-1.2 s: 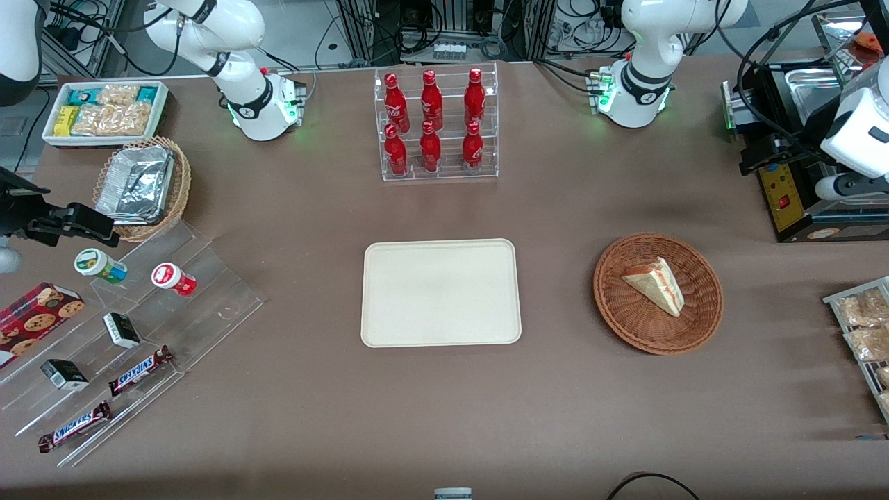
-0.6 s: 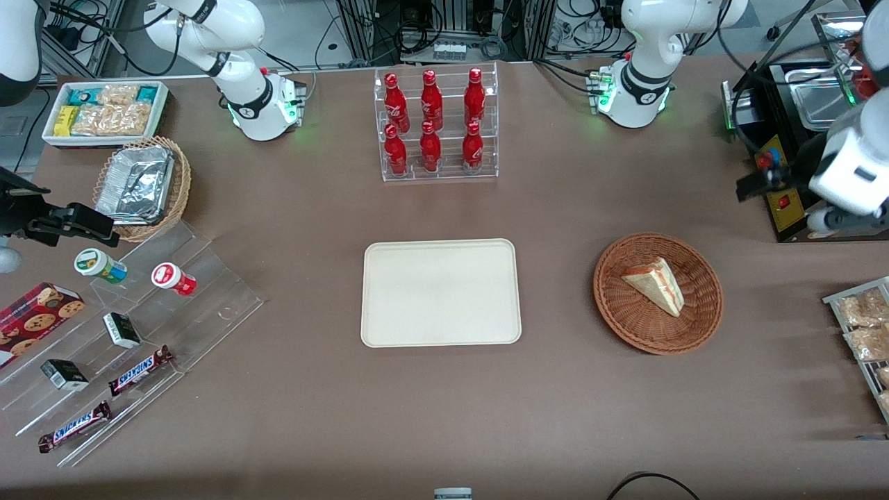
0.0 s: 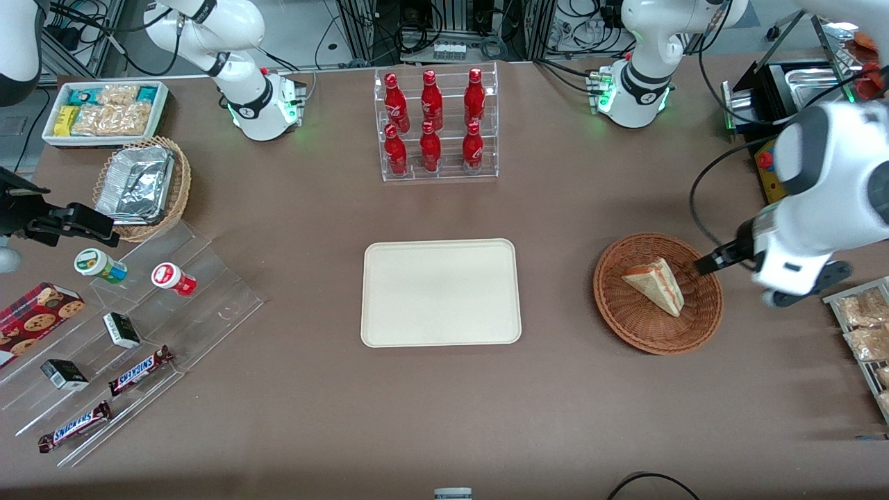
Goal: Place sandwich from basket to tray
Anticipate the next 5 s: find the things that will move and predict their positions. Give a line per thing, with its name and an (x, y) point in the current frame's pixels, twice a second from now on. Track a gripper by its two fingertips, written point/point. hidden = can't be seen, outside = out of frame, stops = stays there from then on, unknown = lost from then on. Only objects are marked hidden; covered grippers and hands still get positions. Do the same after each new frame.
triangular sandwich: (656, 285) (656, 285) (656, 285) (656, 285) (661, 288) (625, 272) (546, 262) (480, 266) (439, 276) stops
gripper: (697, 267)/(737, 246) (656, 278)/(686, 253) (649, 276)/(676, 252) (646, 282)/(663, 266) (657, 281)/(663, 274) (640, 255)/(645, 251) (535, 231)/(541, 229) (457, 246)/(463, 245) (432, 255)/(437, 254) (437, 264)/(443, 263) (434, 263)/(441, 263)

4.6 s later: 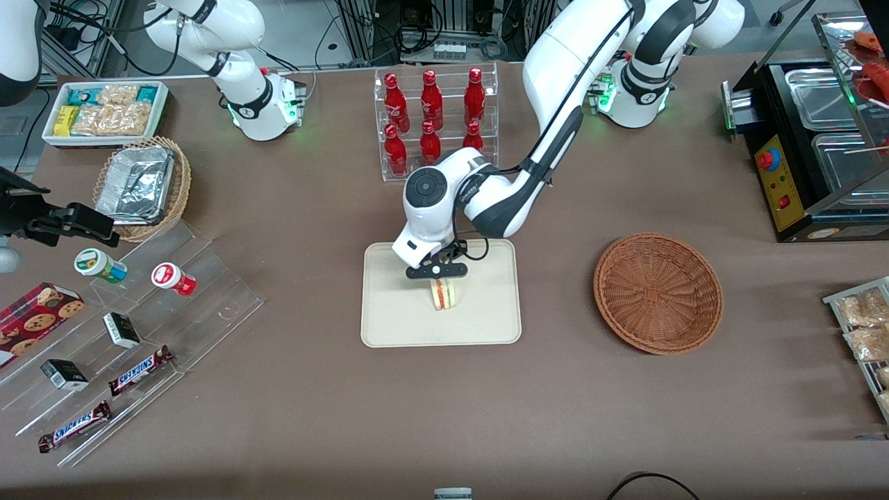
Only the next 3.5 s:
gripper: (437, 263)/(442, 262) (431, 264)/(445, 264) (429, 259)/(469, 254) (500, 241)/(546, 226) (620, 243)/(668, 223) (700, 245)/(751, 229) (746, 208)/(802, 202) (745, 178)/(802, 173)

